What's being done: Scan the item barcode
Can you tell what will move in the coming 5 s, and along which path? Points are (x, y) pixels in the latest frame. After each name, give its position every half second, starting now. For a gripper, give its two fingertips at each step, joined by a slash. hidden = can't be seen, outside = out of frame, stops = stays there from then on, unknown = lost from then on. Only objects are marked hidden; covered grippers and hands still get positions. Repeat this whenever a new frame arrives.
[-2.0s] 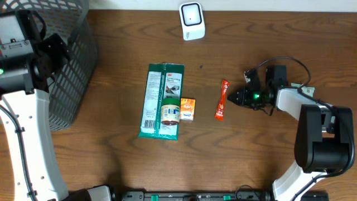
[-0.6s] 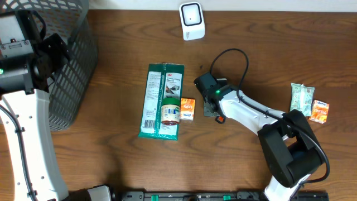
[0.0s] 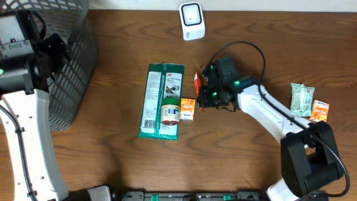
red coffee stick sachet: (199, 92) (214, 98) (225, 102) (225, 102) (229, 102) (230, 101) (230, 101) (230, 101) (210, 102) (205, 101) (206, 102)
robot's right gripper: (198, 100)/(198, 100) (213, 107)/(213, 107) (225, 110)/(227, 111) (224, 110)/(228, 111) (233, 107)/(233, 107) (239, 104)/(244, 105) (228, 98)/(234, 97) (228, 99)/(228, 99) (208, 91)/(208, 91) (239, 104)/(248, 106) (209, 104)/(220, 101)

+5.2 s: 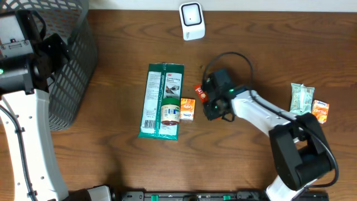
red coffee stick sachet: (206, 102) (240, 64) (284, 63) (272, 65) (242, 92) (235, 98) stops
robot's right gripper: (207, 112)/(213, 110) (241, 79)/(241, 79) (291, 79)/(291, 79) (278, 80)/(278, 80) (240, 95)/(255, 75) (234, 89)/(258, 81) (204, 83)/(217, 81) (190, 107)/(190, 107) (194, 113)/(194, 113) (190, 108)/(190, 108) (191, 110)/(191, 110)

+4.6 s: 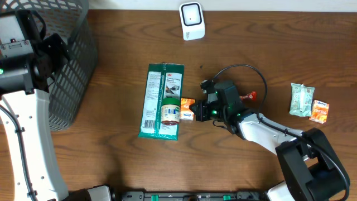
robot's right gripper: (190, 108)/(190, 108) (193, 111)/(193, 111) (194, 112)/(194, 112) (193, 109)/(193, 109) (189, 112)/(190, 112) (199, 114)/(199, 114) (197, 114)/(200, 114) (196, 103)/(196, 103) (194, 111)/(194, 111) (197, 113)/(197, 113) (197, 114)/(197, 114)

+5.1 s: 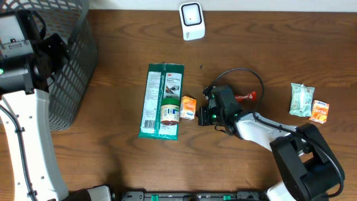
robot's right gripper: (197, 115)/(197, 115) (203, 113)/(203, 113) (204, 114)/(204, 114) (204, 114)/(205, 114) (204, 114)/(205, 114) (207, 116)/(207, 116) (208, 116)/(208, 116) (209, 116)/(210, 116) (210, 114)/(210, 114) (197, 100)/(197, 100) (194, 109)/(194, 109)

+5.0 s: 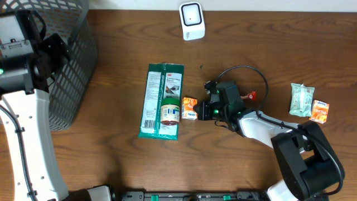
robot's right gripper: (194, 108)/(194, 108) (198, 112)/(198, 112) (199, 112)/(199, 112) (202, 113)/(202, 113) (201, 113)/(204, 113) (206, 110)/(209, 111) (207, 108)/(213, 108) (205, 108)/(213, 108) (200, 107)/(220, 108) stops

